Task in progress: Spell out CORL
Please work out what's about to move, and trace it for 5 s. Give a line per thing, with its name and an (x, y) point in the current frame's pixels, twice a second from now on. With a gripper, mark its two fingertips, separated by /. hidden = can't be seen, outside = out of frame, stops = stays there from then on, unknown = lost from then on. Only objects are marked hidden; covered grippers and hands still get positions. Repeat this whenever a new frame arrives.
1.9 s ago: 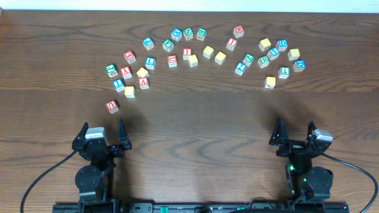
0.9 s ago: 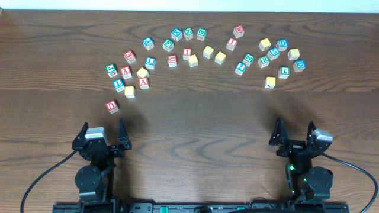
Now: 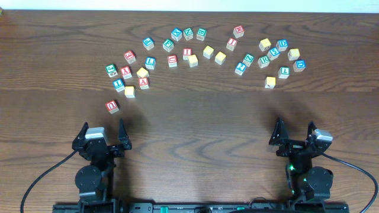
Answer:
robot's left gripper: (88, 123)/(120, 120) (88, 122)/(120, 119) (84, 116)/(117, 113) (82, 102)/(116, 99) (92, 93)/(124, 91) (88, 66)/(121, 64) (91, 66)/(123, 63) (108, 75)/(136, 73) (119, 88)/(139, 85) (120, 89)/(137, 86) (119, 88)/(136, 86)

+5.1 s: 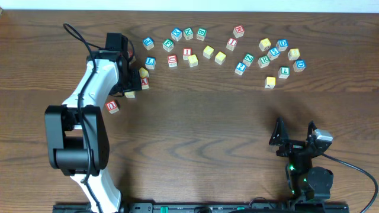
robot's left gripper: (119, 88)/(136, 87) (122, 91)/(137, 90) (123, 90)/(136, 89) (124, 89)/(136, 88) (126, 92)/(136, 92) (127, 91)/(134, 91) (127, 83)/(134, 82) (170, 79)/(178, 80) (174, 87)/(181, 88) (174, 91)/(181, 92) (176, 91)/(183, 92)

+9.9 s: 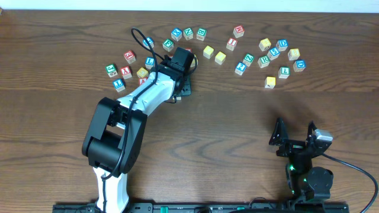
robot's left gripper: (172, 89)/(182, 88) (164, 76)/(175, 75) (153, 65)/(167, 65) (153, 62)/(166, 63) (134, 55)/(151, 54) (127, 56)/(145, 54) (128, 61)/(145, 60) stops
robot's right gripper: (280, 118)/(308, 122) (280, 118)/(308, 122) (282, 117)/(311, 121) (282, 117)/(310, 122) (270, 120)/(295, 121) (260, 100)/(286, 95) (235, 45)/(261, 46) (211, 42)/(237, 42) (208, 52)/(223, 55) (212, 53)/(225, 57) (213, 52)/(228, 53)

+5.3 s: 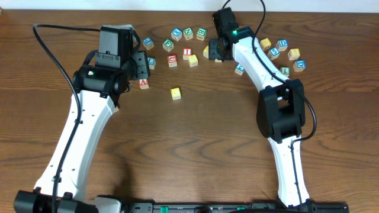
yellow O block: (219, 57) hidden hidden hidden (219, 63) (207, 73) (193, 87) (190, 90) stops
robot's left gripper: (128, 61)/(145, 60) (128, 61)/(145, 60) (128, 61)/(145, 60) (128, 61)/(145, 60) (128, 61)/(145, 60) (128, 61)/(145, 60) (118, 66)/(135, 62) (110, 70)/(126, 65) (110, 73)/(126, 68) (113, 78)/(129, 74) (116, 81)/(132, 76)
robot's right gripper: (213, 53)/(227, 53) (213, 53)/(225, 53) (214, 58)/(224, 58) (216, 56)/(222, 56) (217, 61)/(222, 61) (201, 81)/(206, 80) (189, 90)/(194, 88) (188, 92)/(194, 91) (186, 93)/(194, 92) (191, 74)/(202, 73) (213, 62)/(224, 63)

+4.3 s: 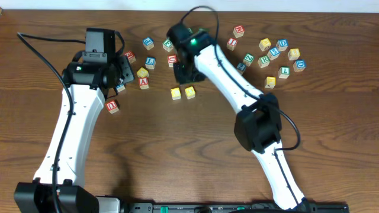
green R block: (264, 62) (264, 62) (264, 62) (264, 62) (264, 62) (264, 62) (263, 62) (260, 63) (243, 66) (227, 73) (211, 83)
robot's left gripper: (111, 74)/(127, 69) (115, 80)/(131, 75) stops
robot's right gripper: (184, 81)/(193, 80) (205, 66)/(217, 66) (231, 57)/(242, 59) (258, 46)/(270, 47) (263, 52)/(275, 51) (258, 63)/(270, 61) (260, 61)/(267, 59) (262, 62)/(267, 61) (250, 60)/(255, 60) (213, 80)/(218, 79) (200, 88)/(204, 86)

